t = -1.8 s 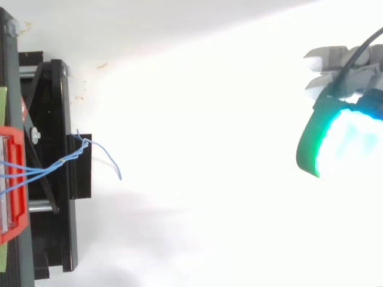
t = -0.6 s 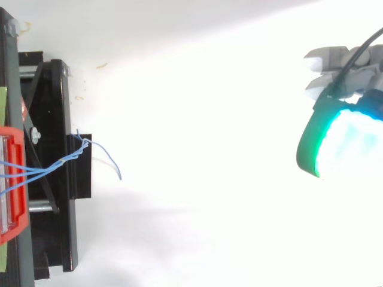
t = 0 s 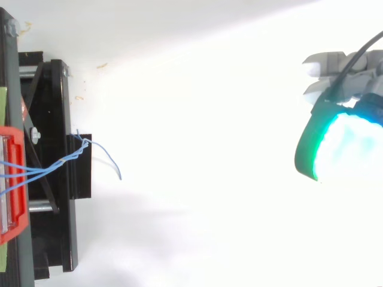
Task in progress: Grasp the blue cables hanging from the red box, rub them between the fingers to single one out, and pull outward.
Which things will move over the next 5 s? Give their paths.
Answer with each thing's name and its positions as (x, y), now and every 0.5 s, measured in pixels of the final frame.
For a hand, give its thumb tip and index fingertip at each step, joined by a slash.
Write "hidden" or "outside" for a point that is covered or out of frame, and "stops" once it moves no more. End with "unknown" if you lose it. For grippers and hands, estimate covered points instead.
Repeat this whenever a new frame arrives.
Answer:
robot hand with glowing fingertips: outside (382, 194)/(278, 155) (312, 168)/(227, 136) (269, 156)/(194, 125) (238, 151)/(171, 118) (207, 146)/(148, 111) (178, 144)/(125, 110) (152, 145)/(106, 111) (129, 148)/(90, 114) (111, 159)/(72, 124) (91, 179)/(55, 145)

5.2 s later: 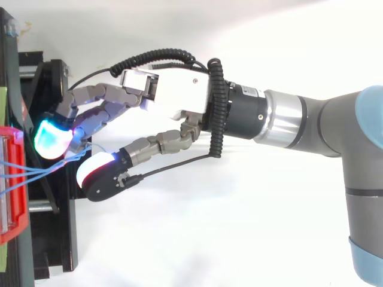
blue cable bundle: (57, 164) (57, 164) (58, 164) (59, 167) (60, 169) (61, 172) (62, 178) (63, 183) (66, 186) stops
robot hand with glowing fingertips: (83, 189)/(48, 156) (83, 185)/(50, 154) (80, 187)/(52, 156) (79, 193)/(54, 162) (79, 201)/(57, 170) (82, 211)/(65, 178) (82, 218)/(68, 188) (78, 215)/(68, 197) (86, 226)/(76, 204) (92, 221)/(88, 200) (91, 219)/(89, 201)

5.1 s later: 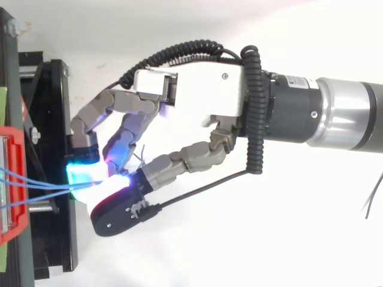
blue cable bundle: (67, 186) (67, 185) (69, 187) (69, 187) (68, 184) (67, 181) (68, 177) (68, 172) (70, 169) (72, 168) (68, 169)
robot hand with glowing fingertips: (90, 219)/(89, 201) (90, 226)/(77, 199) (96, 226)/(86, 205) (89, 218)/(86, 208) (82, 216)/(81, 206) (75, 213)/(77, 204) (71, 205)/(74, 199) (68, 196)/(72, 194) (68, 194)/(72, 191) (74, 203)/(75, 189) (71, 195)/(77, 191)

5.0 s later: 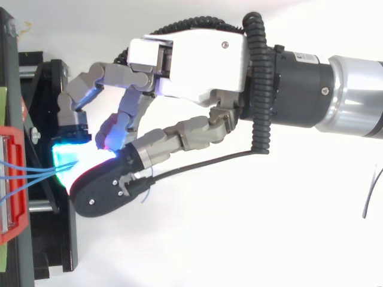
blue cable bundle: (68, 169) (67, 166) (68, 165) (69, 169) (71, 173) (72, 172) (73, 172) (74, 171) stops
robot hand with glowing fingertips: (71, 195)/(77, 191) (66, 184)/(77, 185) (77, 198)/(76, 184) (83, 197)/(86, 188) (96, 212)/(84, 192) (97, 208)/(88, 191) (97, 205)/(92, 189) (97, 200)/(95, 188) (92, 192)/(94, 186) (88, 184)/(92, 185) (85, 181)/(91, 183)

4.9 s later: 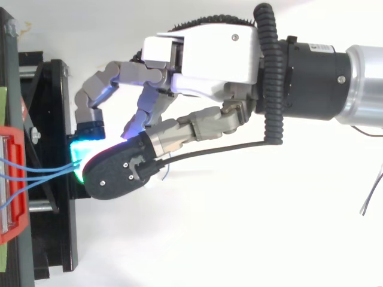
blue cable bundle: (75, 169) (78, 170) (79, 169) (75, 167) (73, 163) (72, 158) (73, 157) (75, 156) (75, 151) (75, 147) (75, 142)
robot hand with glowing fingertips: (84, 178)/(91, 184) (91, 196)/(91, 183) (96, 204)/(89, 184) (93, 193)/(88, 183) (88, 180)/(90, 180) (83, 171)/(90, 176) (95, 181)/(95, 175) (82, 166)/(91, 172) (82, 155)/(92, 166) (82, 145)/(94, 160) (81, 135)/(95, 155)

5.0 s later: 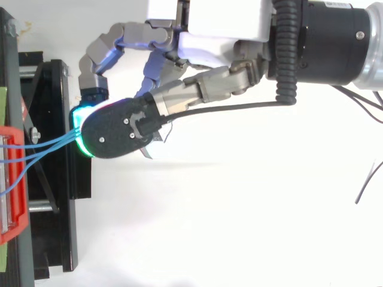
blue cable bundle: (75, 142) (82, 139) (88, 135) (86, 131) (87, 132) (79, 124) (98, 128) (82, 122) (84, 125) (85, 136) (86, 148)
robot hand with glowing fingertips: (81, 135)/(95, 155) (91, 144)/(97, 151) (100, 153)/(99, 146) (101, 151)/(98, 145) (85, 128)/(93, 144) (95, 146)/(95, 143) (107, 158)/(95, 143) (102, 144)/(99, 139) (102, 136)/(103, 139) (116, 155)/(108, 150) (118, 177)/(103, 167)

